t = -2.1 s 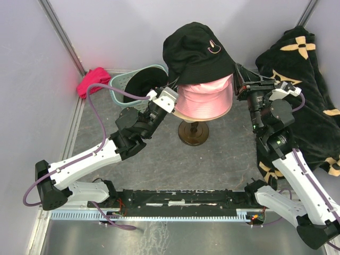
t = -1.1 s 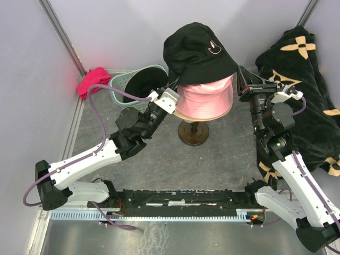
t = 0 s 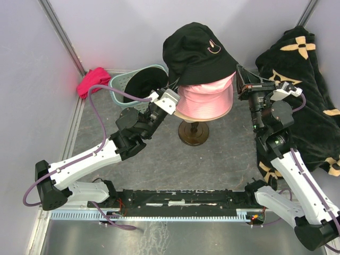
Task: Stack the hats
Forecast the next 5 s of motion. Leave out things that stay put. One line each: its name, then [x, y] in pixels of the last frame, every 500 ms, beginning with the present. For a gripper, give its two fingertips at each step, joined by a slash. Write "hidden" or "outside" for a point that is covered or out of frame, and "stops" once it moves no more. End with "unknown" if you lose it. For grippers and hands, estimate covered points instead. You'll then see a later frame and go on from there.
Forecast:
black smiley bucket hat: [198, 55] [200, 54] [199, 50] [201, 51] [200, 50] [201, 50] [202, 51] [203, 55] [204, 60] [205, 65] [204, 70]
robot's left gripper: [182, 79]/[182, 79] [185, 75]/[185, 75] [188, 71]/[188, 71] [193, 73]/[193, 73] [195, 74]/[195, 74] [197, 74]/[197, 74] [199, 74]/[199, 74] [197, 76]/[197, 76] [192, 84]/[192, 84] [190, 89]/[190, 89] [188, 94]/[188, 94]
robot's right gripper: [238, 65]/[238, 65] [240, 67]/[240, 67] [238, 62]/[236, 65] [244, 64]/[241, 67] [237, 65]/[234, 68] [236, 65]/[233, 69] [237, 65]/[233, 69] [235, 67]/[235, 67] [235, 78]/[235, 78] [232, 87]/[232, 87] [230, 91]/[230, 91]

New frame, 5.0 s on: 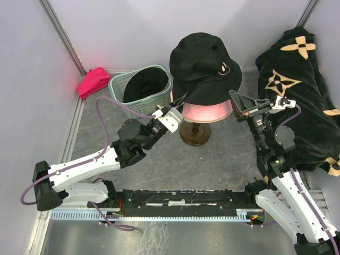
robot's left gripper: [188, 94]/[188, 94] [187, 99]/[187, 99] [178, 94]/[183, 98] [166, 90]/[176, 95] [144, 75]/[157, 78] [142, 68]/[149, 67] [159, 72]/[159, 68] [172, 77]/[170, 72] [179, 75]/[176, 70] stops

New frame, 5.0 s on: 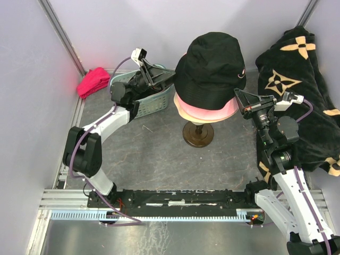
black smiley bucket hat: [210, 71] [210, 73] [210, 76] [209, 78] [209, 79] [209, 78] [208, 77] [211, 78] [213, 78] [214, 79] [216, 80]
cream bucket hat: [206, 90] [206, 91] [207, 91] [206, 91] [206, 91] [206, 91] [206, 90] [208, 91] [210, 92] [211, 92] [213, 93]
robot's left gripper: [180, 75]/[176, 72] [181, 75]/[181, 75] [179, 80]/[179, 80] [178, 82]/[178, 82] [177, 81]/[177, 81] [178, 82]/[178, 82] [179, 82]/[179, 82] [183, 85]/[183, 85] [185, 88]/[185, 88] [187, 91]/[187, 91] [189, 92]/[189, 92]
robot's right gripper: [234, 89]/[234, 89] [234, 89]/[234, 89] [239, 94]/[239, 94] [238, 96]/[238, 96] [238, 95]/[238, 95] [239, 96]/[239, 96] [241, 96]/[241, 100] [252, 97]/[250, 101] [246, 96]/[243, 102] [244, 104]/[241, 111] [244, 103]/[239, 111]

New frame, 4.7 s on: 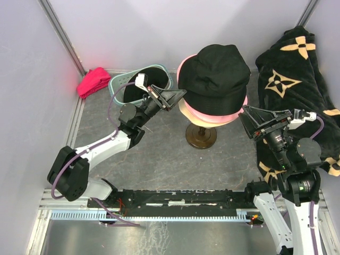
robot's left gripper: [187, 91]/[187, 91] [190, 93]/[190, 93] [192, 95]/[192, 95] [190, 95]/[190, 95] [186, 99]/[186, 96] [166, 80]/[166, 76] [178, 72]/[177, 68] [174, 70]/[173, 66] [172, 66]/[172, 63] [178, 68]/[178, 64] [181, 71]/[181, 68]
robot's right gripper: [244, 105]/[240, 112] [243, 102]/[239, 109] [240, 101]/[236, 107] [240, 101]/[237, 105] stops

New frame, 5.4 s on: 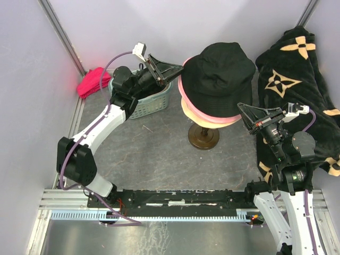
robot's left gripper: [183, 70]/[183, 67] [186, 70]/[185, 67] [186, 68]/[186, 68] [185, 71]/[185, 71] [185, 75]/[185, 75] [183, 78]/[183, 78] [183, 77]/[183, 77] [180, 74]/[180, 74] [181, 79]/[181, 78] [176, 81]/[175, 79] [152, 74]/[153, 71]
robot's right gripper: [237, 104]/[237, 104] [237, 104]/[237, 104] [236, 104]/[236, 104] [236, 108]/[236, 108] [235, 111]/[235, 111] [234, 111]/[234, 111] [234, 109]/[234, 109] [232, 107]/[231, 110] [236, 113]/[236, 116] [243, 116]/[244, 121] [253, 119]/[256, 124]

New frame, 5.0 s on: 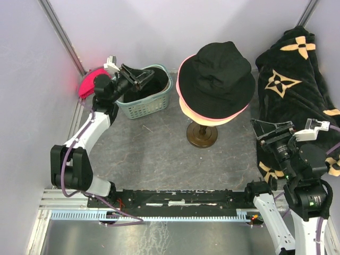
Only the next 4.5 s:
black and beige hat: [146, 86] [146, 86] [146, 86] [146, 87] [147, 87] [147, 88] [147, 88] [147, 87] [148, 76] [150, 62]
robot's left gripper: [153, 75]/[153, 72] [150, 75]/[155, 73] [160, 84]/[167, 83] [158, 85]/[166, 85] [160, 86]/[168, 86] [159, 87]/[167, 87] [158, 87]/[165, 88] [160, 88]/[161, 88] [157, 84]/[157, 84] [152, 52]/[152, 52]
robot's right gripper: [251, 118]/[255, 124] [252, 115]/[258, 120] [255, 114]/[263, 119] [257, 113]/[265, 119] [257, 113]/[265, 119] [258, 113]/[266, 119] [258, 112]/[267, 118] [258, 111]/[266, 117] [259, 108]/[267, 114] [261, 107]/[269, 112]

